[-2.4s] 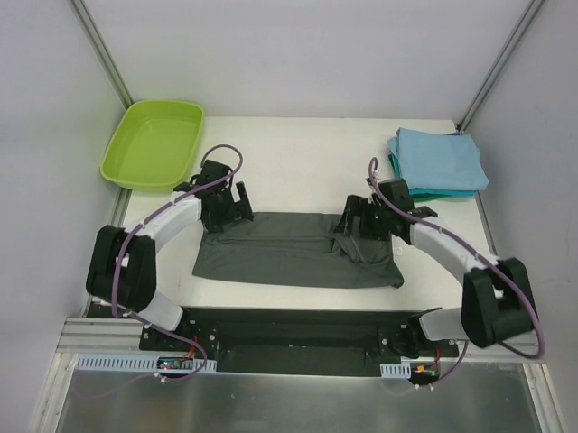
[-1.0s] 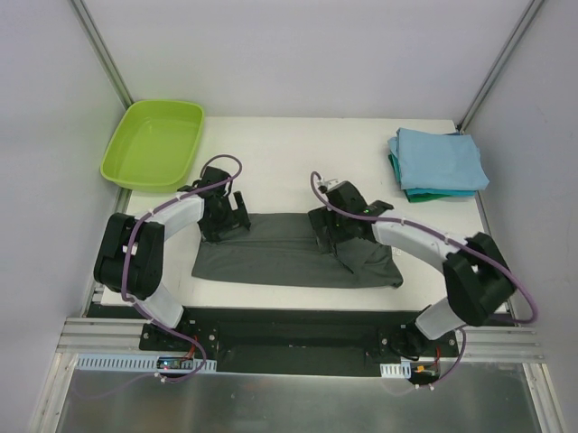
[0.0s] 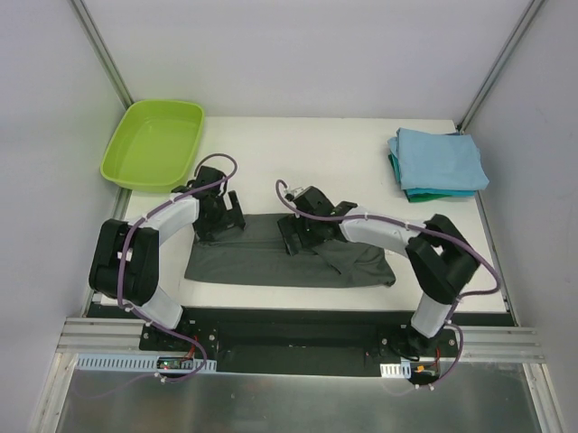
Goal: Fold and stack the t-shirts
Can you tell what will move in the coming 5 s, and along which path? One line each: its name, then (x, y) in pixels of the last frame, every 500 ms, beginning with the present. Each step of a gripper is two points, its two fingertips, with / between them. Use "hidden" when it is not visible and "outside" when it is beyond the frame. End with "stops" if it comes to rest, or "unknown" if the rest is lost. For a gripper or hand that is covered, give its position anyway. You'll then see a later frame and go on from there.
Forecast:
dark grey t-shirt: (290, 250) (290, 238) (291, 225) (297, 213) (298, 214) (299, 215) (299, 215) (298, 218) (299, 220) (300, 214) (299, 207)
robot's left gripper: (215, 237)/(242, 227) (219, 232)/(247, 222) (223, 242)/(250, 231) (258, 260)/(284, 249) (241, 259)/(268, 249) (226, 274)/(248, 265) (240, 271)/(246, 269) (242, 273)/(243, 273) (236, 270)/(236, 270) (249, 226)/(250, 226) (263, 195)/(264, 195)
robot's right gripper: (288, 251)/(313, 240) (310, 265)/(338, 262) (320, 238)/(345, 244) (310, 172)/(332, 170) (312, 168)/(336, 156) (294, 279)/(308, 254) (295, 298)/(303, 284) (299, 294)/(300, 293) (291, 305)/(291, 305) (317, 253)/(317, 253) (329, 222)/(329, 222)

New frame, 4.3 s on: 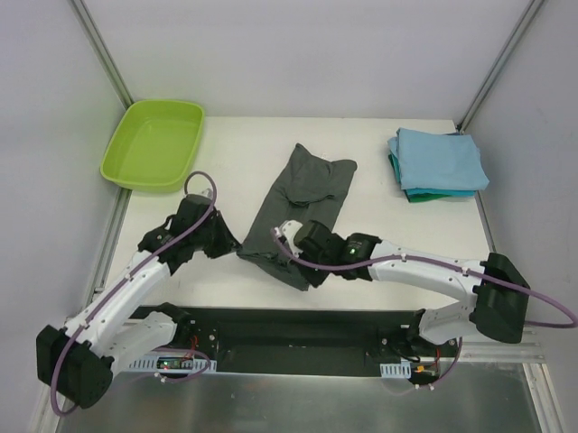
dark grey t-shirt: (301, 216) (299, 209) (300, 206) (300, 203) (302, 202) stops
robot's left gripper: (241, 246)/(241, 245) (258, 203)/(259, 203) (265, 193)/(265, 193) (257, 190)/(276, 185) (234, 217)/(261, 208) (221, 256)/(248, 245) (221, 256)/(248, 245) (236, 239)/(257, 227) (250, 233)/(259, 228) (256, 230)/(256, 230) (256, 230)/(256, 229)
robot's right gripper: (304, 276)/(304, 276) (324, 231)/(324, 231) (331, 214)/(331, 214) (324, 208)/(341, 198) (302, 221)/(324, 207) (273, 227)/(292, 212) (294, 170)/(317, 157) (303, 240)/(324, 222) (299, 255)/(318, 234) (300, 270)/(313, 249) (305, 262)/(312, 251)

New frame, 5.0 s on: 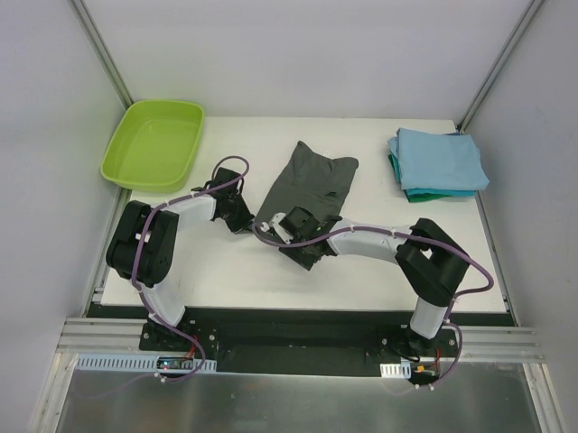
dark grey t-shirt: (305, 200) (305, 201) (298, 214) (281, 245) (274, 252) (275, 252) (281, 247) (282, 245) (283, 245) (288, 252) (288, 254)
robot's left gripper: (256, 230)/(256, 229) (255, 229)/(255, 229) (250, 229)/(251, 229) (216, 229)/(217, 229) (224, 214)/(224, 214) (261, 201)/(262, 201) (277, 203)/(278, 203) (267, 193)/(294, 186) (264, 224)/(290, 217) (262, 255)/(285, 242) (252, 242)/(277, 230)
robot's right gripper: (305, 262)/(312, 250) (312, 257)/(317, 249) (313, 257)/(313, 257) (268, 287)/(268, 287) (277, 278)/(277, 278) (311, 262)/(311, 262) (325, 258)/(326, 258) (322, 245)/(344, 242) (288, 266)/(308, 261) (302, 234)/(323, 232) (335, 222)/(361, 220)

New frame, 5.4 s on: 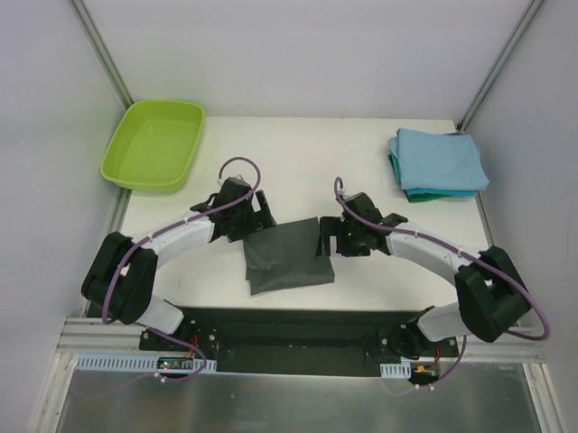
dark grey t-shirt: (287, 255) (285, 256) (284, 256) (313, 235) (365, 182) (394, 150) (414, 150) (425, 158) (433, 160) stops
robot's left gripper: (249, 234)/(276, 224) (252, 235)/(278, 226) (234, 218)/(262, 208) (196, 237)/(223, 221) (182, 243)/(209, 224) (180, 245)/(207, 226) (180, 244)/(206, 224) (180, 244)/(207, 224) (181, 242)/(207, 222) (189, 236)/(218, 220) (189, 243)/(218, 229)
robot's right gripper: (318, 254)/(344, 254) (308, 256)/(331, 255) (311, 257)/(312, 257) (337, 218)/(337, 218) (391, 163)/(391, 163) (415, 132)/(415, 132) (436, 126)/(436, 126) (455, 145)/(455, 145) (459, 151)/(488, 156) (442, 155)/(475, 167) (401, 234)/(425, 247)

